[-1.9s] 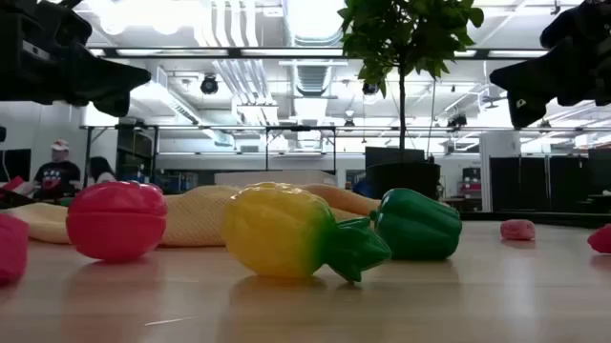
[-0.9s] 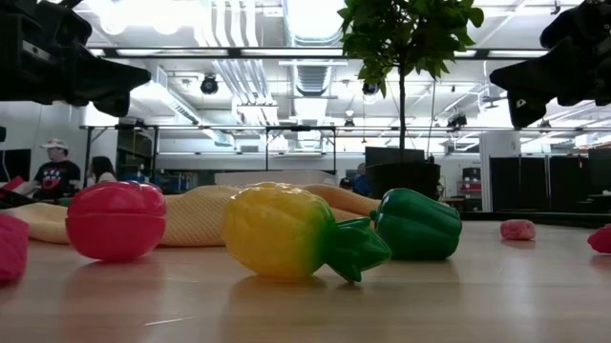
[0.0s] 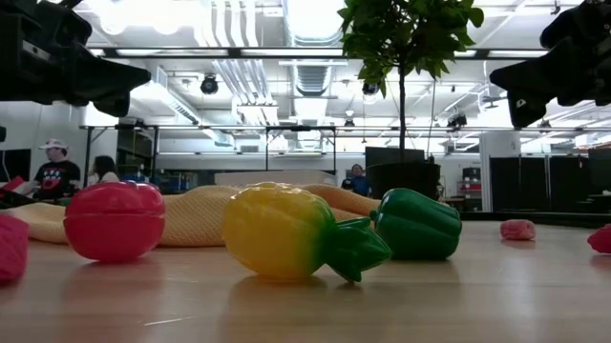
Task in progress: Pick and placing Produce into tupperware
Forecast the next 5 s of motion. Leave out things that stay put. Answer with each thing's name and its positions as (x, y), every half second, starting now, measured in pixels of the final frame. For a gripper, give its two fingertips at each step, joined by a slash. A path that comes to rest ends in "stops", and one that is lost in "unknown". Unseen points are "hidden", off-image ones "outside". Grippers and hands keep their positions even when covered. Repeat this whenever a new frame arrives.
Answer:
robot's left gripper: (145, 78)/(145, 78) (145, 78)/(145, 78) (145, 78)/(145, 78) (145, 78)/(145, 78) (145, 78)/(145, 78) (145, 78)/(145, 78) (145, 78)/(145, 78) (145, 78)/(145, 78) (145, 77)/(145, 77) (143, 42)/(142, 41) (147, 33)/(136, 22)
robot's right gripper: (491, 80)/(491, 80) (491, 80)/(490, 80) (491, 80)/(491, 80) (491, 80)/(490, 80) (491, 79)/(491, 80) (491, 80)/(491, 80) (491, 80)/(491, 80) (491, 80)/(491, 80) (490, 74)/(490, 74) outside (497, 21)/(488, 41)

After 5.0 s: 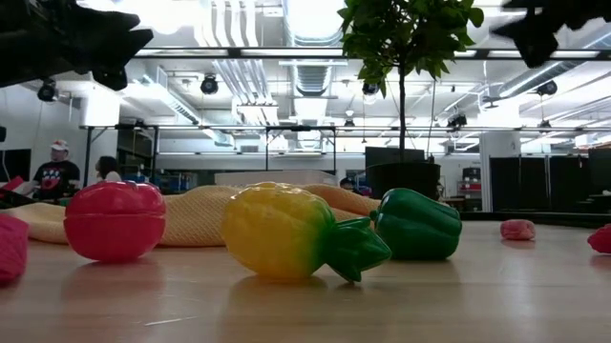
small pink toy food: (517, 230) (517, 230) (517, 230) (517, 230) (517, 230) (517, 230) (518, 229) (512, 219) (462, 170) (372, 122) (342, 128)
robot's left gripper: (147, 33)/(136, 22) (147, 32)/(136, 21) (147, 33)/(137, 22) (153, 42)/(142, 33) (155, 48)/(145, 39) (155, 48)/(145, 39) (155, 48)/(145, 39) (155, 48)/(145, 39) (155, 47)/(145, 37) stops
robot's right gripper: (497, 21)/(488, 41) (516, 63)/(512, 80) (527, 85)/(524, 95) (511, 148)/(522, 151) (494, 197)/(516, 197) (507, 238)/(528, 231) (511, 239)/(526, 234) (517, 232)/(521, 231) (441, 154)/(444, 156) (361, 126)/(364, 127) (329, 131)/(333, 132)

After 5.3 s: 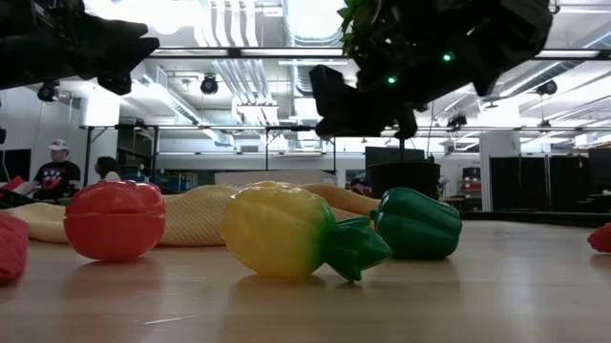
robot's right gripper: (318, 132)/(322, 133) (286, 138)/(290, 137) (292, 140)/(296, 139) (287, 144)/(295, 142) (287, 144)/(298, 140) (282, 63)/(291, 63) (343, 13)/(347, 16) outside (556, 69)/(538, 103) outside/(606, 213) outside

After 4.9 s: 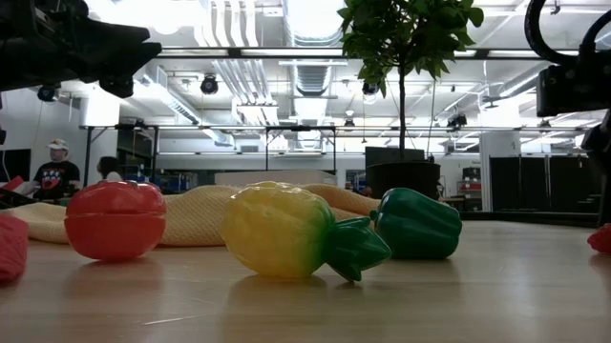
red toy strawberry: (608, 239) (604, 236) (601, 235) (520, 193) hidden hidden hidden hidden hidden hidden hidden
robot's right gripper: outside outside outside (518, 197)/(518, 196) (391, 136)/(397, 136) (344, 117)/(351, 118) (320, 128)/(327, 129) (293, 137)/(300, 137) (294, 148)/(303, 145) (289, 144)/(305, 140) (289, 54)/(304, 55)

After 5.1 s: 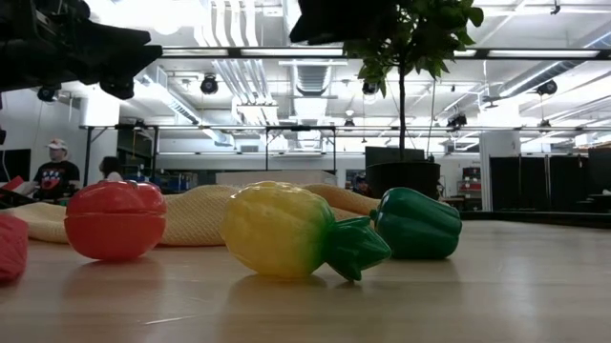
robot's left gripper: (158, 51)/(147, 42) (158, 51)/(148, 42) (158, 51)/(148, 42) (161, 58)/(150, 49) (165, 70)/(155, 63) (165, 69)/(155, 62) (165, 68)/(155, 61) (165, 68)/(155, 61) (165, 68)/(155, 61) (165, 67)/(155, 60) (165, 62)/(155, 54)
robot's right gripper: (295, 41)/(309, 43) (405, 19)/(410, 27) (587, 49)/(595, 63) outside outside outside outside outside outside outside (528, 119)/(529, 120)

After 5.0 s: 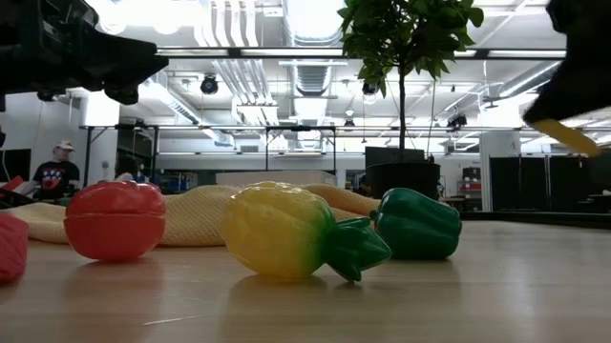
thin yellow toy food: (564, 134) (488, 128) (406, 136) (325, 150) (299, 146) hidden hidden hidden hidden hidden hidden
robot's right gripper: (528, 119)/(529, 120) (485, 129)/(485, 129) (380, 118)/(381, 118) (303, 137)/(304, 137) (289, 137)/(290, 136) (289, 146)/(290, 146) (282, 142)/(296, 137) (285, 80)/(298, 79) (417, 57)/(419, 64) outside outside

